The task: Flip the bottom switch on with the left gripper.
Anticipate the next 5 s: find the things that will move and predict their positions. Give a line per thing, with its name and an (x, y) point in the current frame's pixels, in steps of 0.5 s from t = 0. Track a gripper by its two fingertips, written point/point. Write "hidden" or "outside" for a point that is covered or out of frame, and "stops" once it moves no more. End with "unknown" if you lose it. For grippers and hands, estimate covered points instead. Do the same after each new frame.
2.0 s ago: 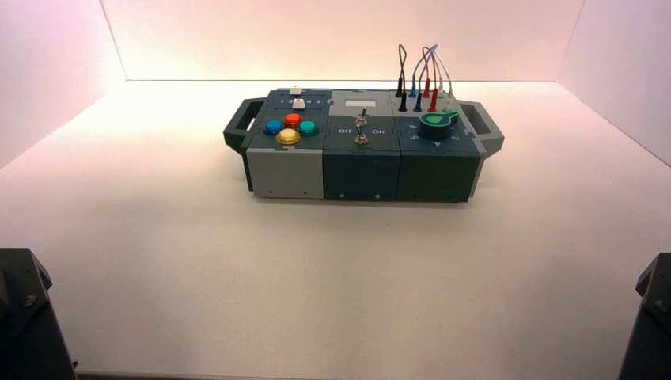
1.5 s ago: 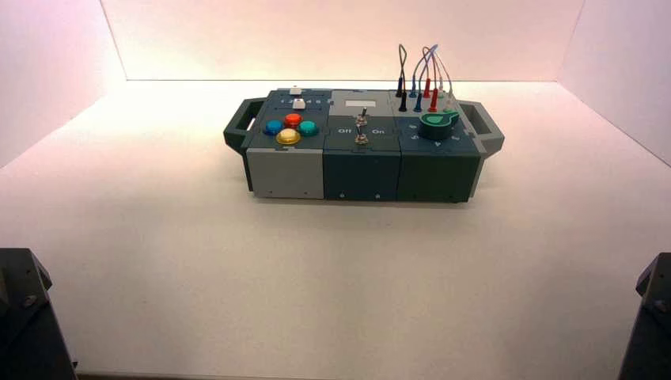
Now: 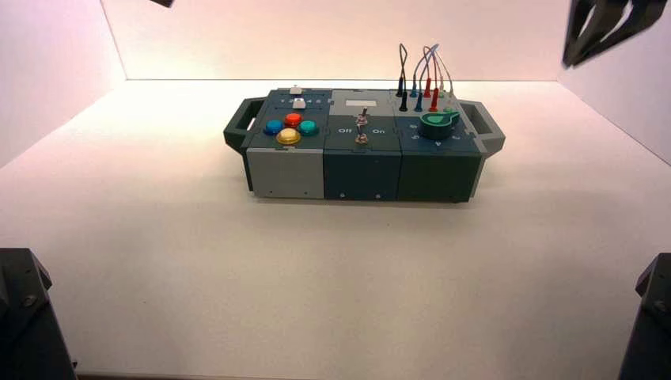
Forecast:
robot's left gripper: (152, 9)/outside (203, 44)/(283, 9) (256, 66)/(334, 45) (276, 77)/(352, 60) (276, 76)/(352, 59) (277, 74)/(352, 57) (277, 71)/(353, 53) (281, 72)/(358, 55) (339, 93)/(341, 93) (348, 114)/(349, 114) (356, 119)/(357, 119)
robot's right gripper: (577, 53)/(594, 53) (516, 68)/(593, 70) (489, 89)/(559, 93) (467, 119)/(531, 122) (467, 121)/(526, 123) (470, 102)/(510, 103) (473, 108)/(475, 108) (469, 115)/(470, 115) stops

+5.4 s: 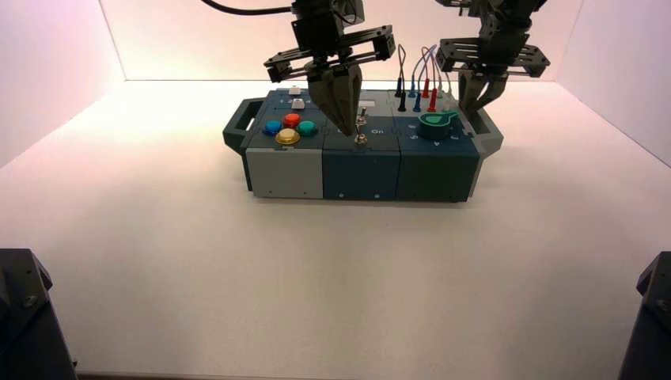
robot's left gripper: (367, 128)/(368, 128) (368, 124)/(369, 124) (372, 126)/(373, 125) (373, 128)/(374, 128) (382, 124)/(383, 124) (406, 128)/(407, 128) (407, 107)/(408, 107) (400, 91)/(401, 91) (380, 95)/(381, 95) (333, 82)/(335, 82) (332, 82)/(333, 82)
robot's right gripper: (465, 117)/(466, 117) (465, 117)/(465, 117) (465, 117)/(466, 117) (465, 118)/(466, 118) (467, 119)/(467, 119) (466, 119)/(466, 119) (467, 118)/(467, 118) (473, 119)/(473, 119) (485, 112)/(486, 112) (474, 76)/(475, 76) (480, 60)/(481, 60)

